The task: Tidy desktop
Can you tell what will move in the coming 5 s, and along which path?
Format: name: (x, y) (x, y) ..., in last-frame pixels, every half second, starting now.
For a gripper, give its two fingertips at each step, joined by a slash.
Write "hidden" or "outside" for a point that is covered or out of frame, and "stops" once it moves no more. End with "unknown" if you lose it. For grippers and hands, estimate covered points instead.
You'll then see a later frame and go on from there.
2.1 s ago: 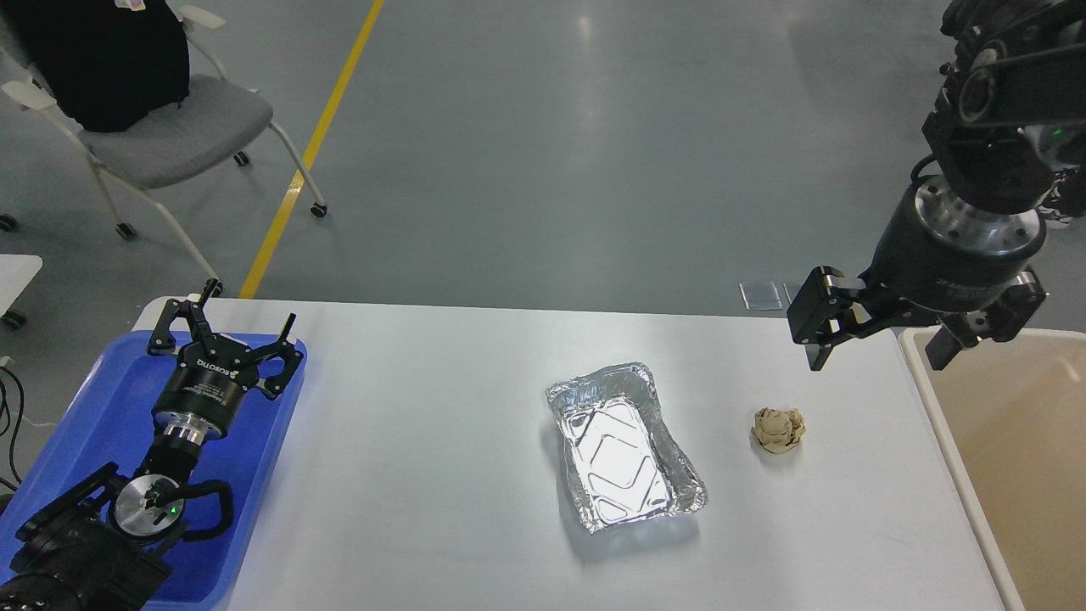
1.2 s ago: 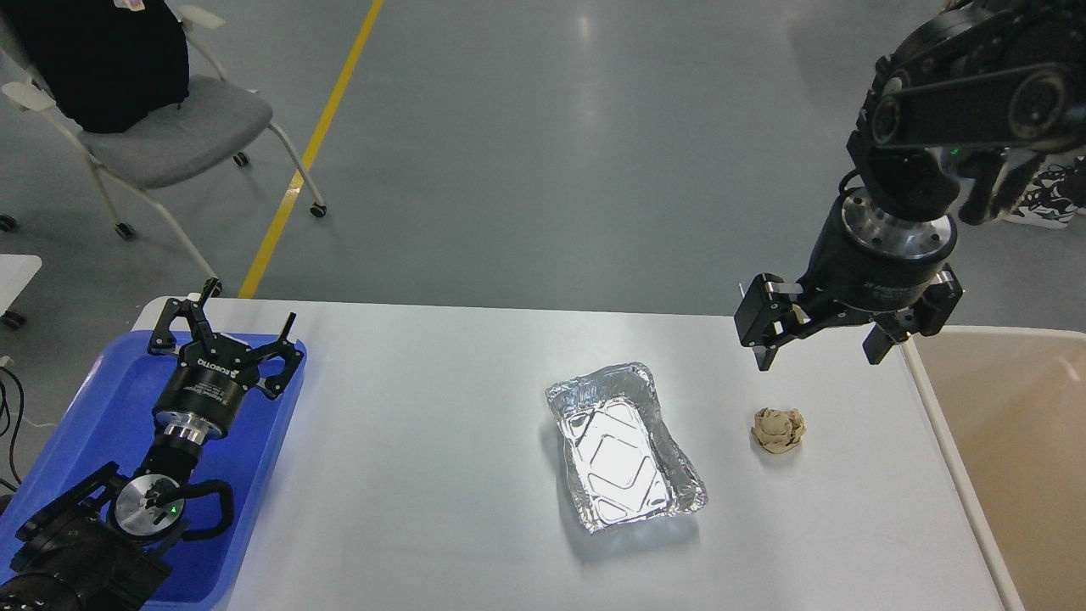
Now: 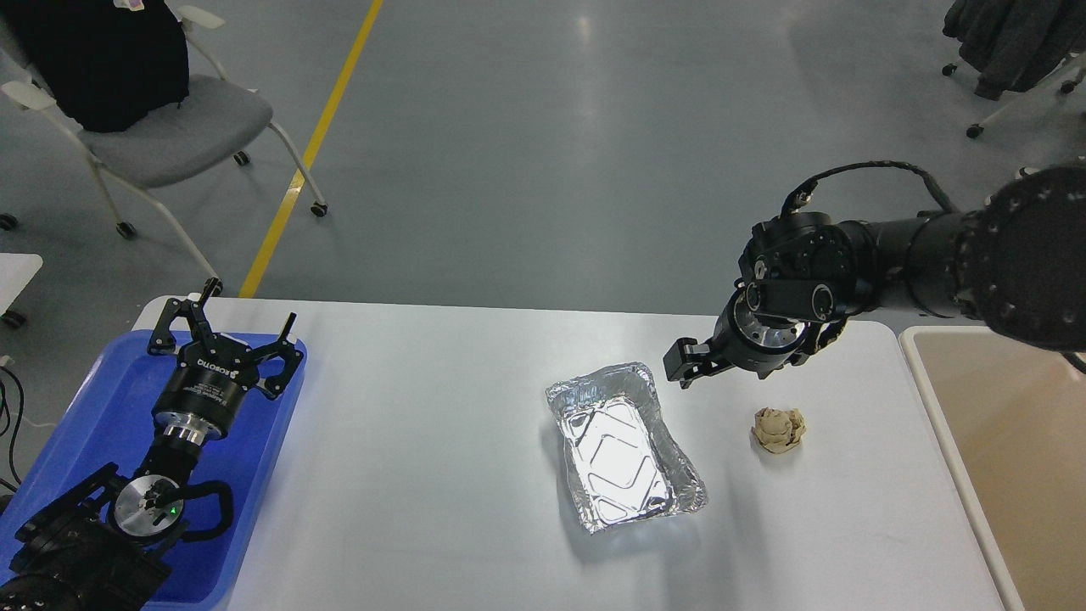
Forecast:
aluminum foil tray: (623, 448) (623, 448) (623, 448) (623, 448) (623, 448) (623, 448) (615, 435) (598, 418) (614, 376) (688, 292) (857, 206)
robot's right gripper: (674, 377)/(742, 370) (638, 399)/(703, 398) (637, 427)/(700, 426) (647, 440)/(708, 440) (648, 442)/(707, 442) (660, 450)/(679, 450) (660, 451)/(660, 451) (644, 445)/(644, 445) (647, 405)/(647, 405) (727, 321)/(727, 321) (878, 217)/(878, 217)

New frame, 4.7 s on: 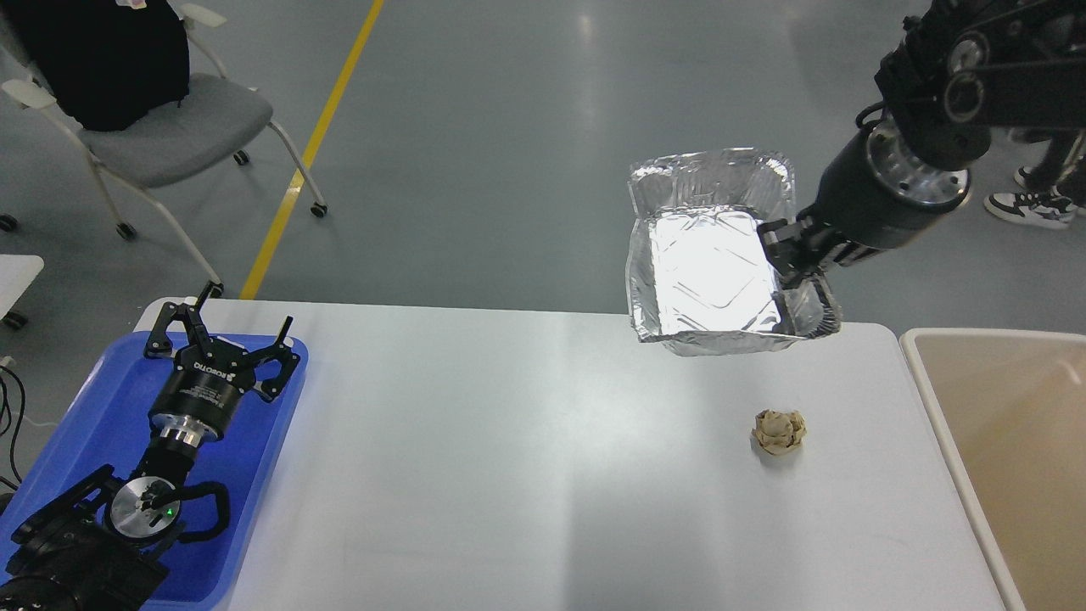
aluminum foil tray: (723, 253) (976, 164) hidden hidden hidden (1079, 445) hidden hidden hidden hidden hidden
robot's right gripper: (770, 275)/(770, 275) (1030, 171)/(1030, 171) outside outside outside outside outside outside (1059, 361)/outside (1064, 274)/outside (1015, 220)/(1083, 264)

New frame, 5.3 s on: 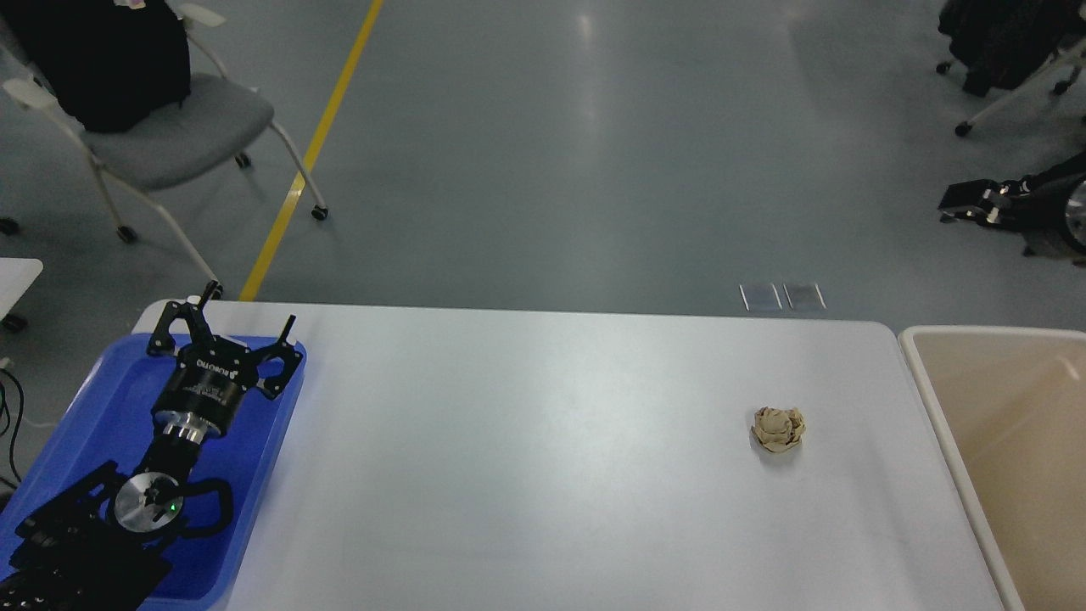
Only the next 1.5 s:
robot's right gripper: (949, 203)/(1024, 236) (805, 211)/(885, 218) (724, 268)/(804, 252) (729, 351)/(813, 323)

